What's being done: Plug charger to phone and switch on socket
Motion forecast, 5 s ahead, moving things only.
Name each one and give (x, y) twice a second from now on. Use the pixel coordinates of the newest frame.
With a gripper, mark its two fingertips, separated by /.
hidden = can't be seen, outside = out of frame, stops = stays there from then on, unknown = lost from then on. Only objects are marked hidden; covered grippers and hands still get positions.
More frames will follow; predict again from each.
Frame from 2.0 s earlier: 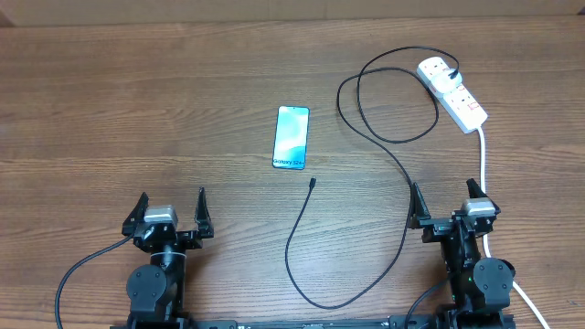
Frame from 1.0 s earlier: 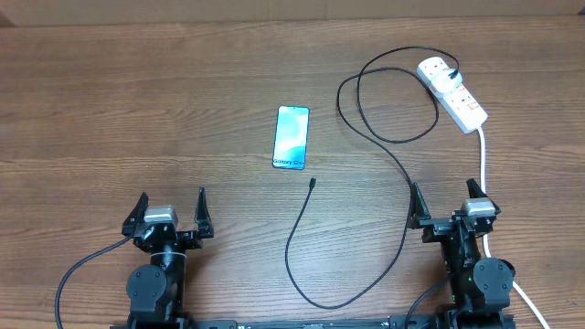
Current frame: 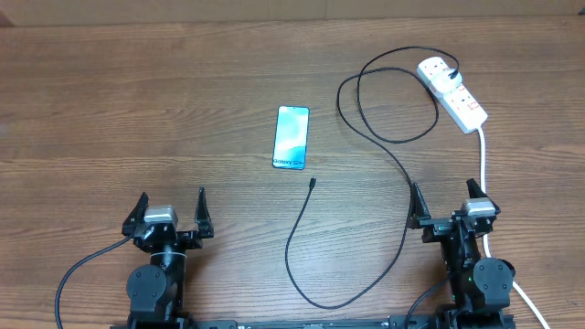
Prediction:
robot's left gripper: (148, 195)/(198, 191) (148, 195)/(198, 191) (164, 191)/(213, 194) (175, 177)/(219, 198) (142, 170)/(199, 195) (194, 115)/(239, 122) (208, 127)/(264, 127) (242, 126)/(292, 124) (261, 140)/(310, 141) (270, 136)/(317, 137) (276, 137)/(324, 140)

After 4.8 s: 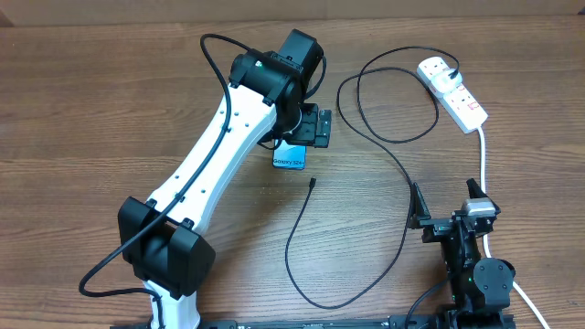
robot's left gripper: (274, 138)/(321, 140) (276, 133)/(323, 134) (269, 133)/(313, 135) (267, 130)/(309, 130) (270, 124)/(311, 123) (270, 123)/(311, 123) (271, 121)/(312, 122) (269, 136)/(308, 137) stops

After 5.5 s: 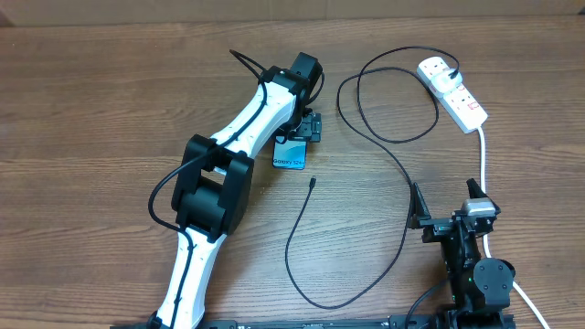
blue-screen smartphone: (291, 137) (291, 137) (291, 137) (291, 137) (291, 137) (291, 137) (291, 138) (292, 140) (295, 143) (318, 140) (333, 119)
robot's left gripper: (270, 137)/(309, 138) (270, 137)/(309, 138) (270, 138)/(309, 139) (272, 140)/(309, 142) (273, 140)/(309, 142) (274, 140)/(309, 142) (277, 140)/(306, 142) (277, 141)/(306, 143) (275, 146)/(303, 147) (308, 153)/(333, 141) (328, 129)/(342, 104)

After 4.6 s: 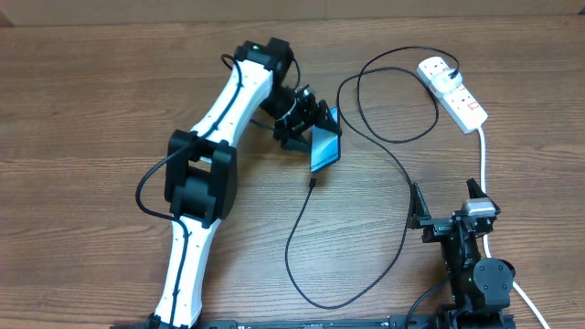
blue-screen smartphone: (325, 139) (335, 114) (326, 103) (317, 92) (319, 92) (324, 96) hidden hidden hidden hidden hidden
robot's left gripper: (316, 148)/(338, 133) (329, 126)/(342, 99) (321, 107)/(327, 76) (312, 102)/(316, 70) (311, 104)/(317, 72) (324, 113)/(332, 82) (326, 119)/(336, 88) (332, 123)/(344, 94) stops
robot's right gripper: (418, 185)/(468, 180) (418, 185)/(468, 180) (392, 198)/(435, 180) (399, 194)/(436, 170) (335, 157)/(364, 154) (325, 95)/(373, 101) (321, 99)/(366, 110) (329, 109)/(353, 115) (336, 110)/(353, 114) (339, 110)/(348, 112) (342, 111)/(344, 111)

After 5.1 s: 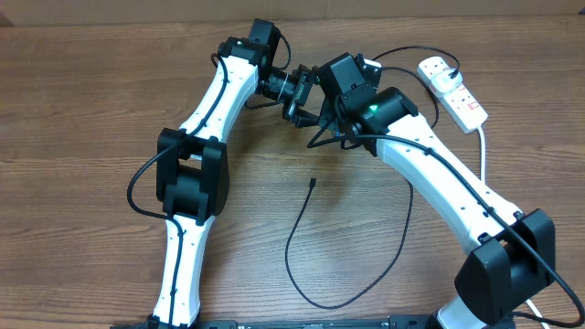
blue-screen smartphone: hidden (388, 105) (383, 92) (352, 87) (333, 83) (325, 77) (317, 74) (310, 76) (306, 75) (298, 70) (300, 68)
robot's left gripper: (332, 121)/(344, 91) (330, 108)/(344, 77) (277, 85)/(307, 64) (208, 119)/(254, 91) (252, 107)/(283, 64) (312, 93)/(327, 48) (316, 90)/(324, 52) (308, 84)/(314, 50) (309, 77)/(312, 57) stops
robot's right gripper: (343, 113)/(343, 113) (377, 107)/(377, 107) (399, 91)/(399, 91) (362, 85)/(362, 85) (352, 82)/(352, 82) (341, 86)/(341, 86) (338, 78)/(338, 78) (332, 80)/(332, 80) (330, 79)/(330, 79) (319, 76)/(319, 76) (321, 75)/(321, 75)

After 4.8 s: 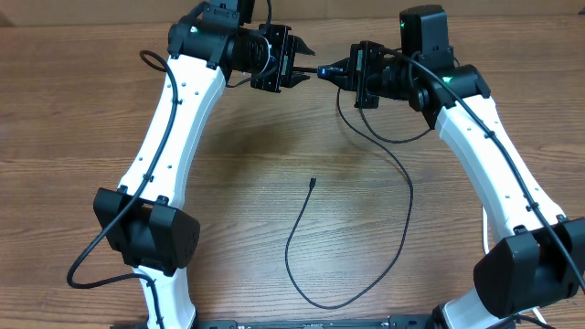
blue-screen smartphone: (300, 69) (301, 66) (314, 68) (272, 73) (230, 78) (220, 81) stops
robot's left gripper: (308, 75)/(311, 58) (309, 70)/(310, 64) (303, 66)/(303, 66) (236, 64)/(236, 64) (220, 81)/(221, 81) (217, 88)/(218, 88) (217, 88)/(217, 88) (222, 89)/(222, 89) stops
robot's right gripper: (321, 75)/(321, 75) (321, 73)/(321, 73) (317, 47)/(318, 90) (339, 88)/(359, 131) (327, 126)/(360, 156) (308, 152)/(338, 166) (313, 179)/(344, 189) (294, 172)/(332, 183) (298, 176)/(337, 186) (306, 180)/(329, 187) (316, 191)/(332, 195)

